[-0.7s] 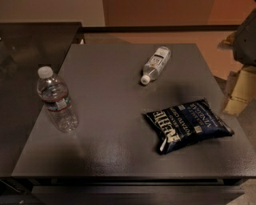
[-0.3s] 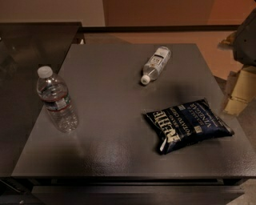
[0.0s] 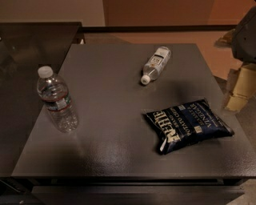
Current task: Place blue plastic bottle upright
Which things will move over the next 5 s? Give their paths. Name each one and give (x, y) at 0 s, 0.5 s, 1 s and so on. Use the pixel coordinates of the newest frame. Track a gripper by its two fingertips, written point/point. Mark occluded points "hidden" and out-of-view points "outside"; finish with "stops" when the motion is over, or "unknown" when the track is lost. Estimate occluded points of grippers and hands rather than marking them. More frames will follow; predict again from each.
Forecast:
robot gripper with tan fingers: (214, 44)/(227, 113) (195, 36)/(219, 102) (175, 33)/(209, 93) (159, 34)/(198, 86) (149, 39)/(190, 80) (143, 42)/(185, 77) (139, 47)/(183, 76) (136, 53)/(181, 77) (136, 59)/(178, 79) (140, 65)/(170, 79) (144, 64)/(164, 75)

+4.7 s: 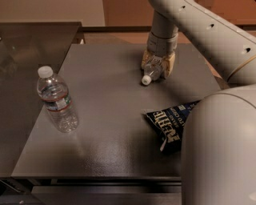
plastic bottle with blue and white label: (157, 66) (157, 61) (158, 57) (157, 52) (154, 46) (152, 40) (151, 35) (153, 38) (154, 41) (155, 45) (155, 49)
robot gripper with tan fingers: (143, 68)/(165, 78) (144, 62)/(163, 74) (146, 55)/(161, 69) (146, 49)/(158, 64) (145, 40)/(151, 57) (145, 33)/(147, 50) (146, 30)/(146, 44) (148, 33)/(147, 47) (150, 37)/(147, 50) (152, 40)/(148, 53) (152, 43)/(148, 56)

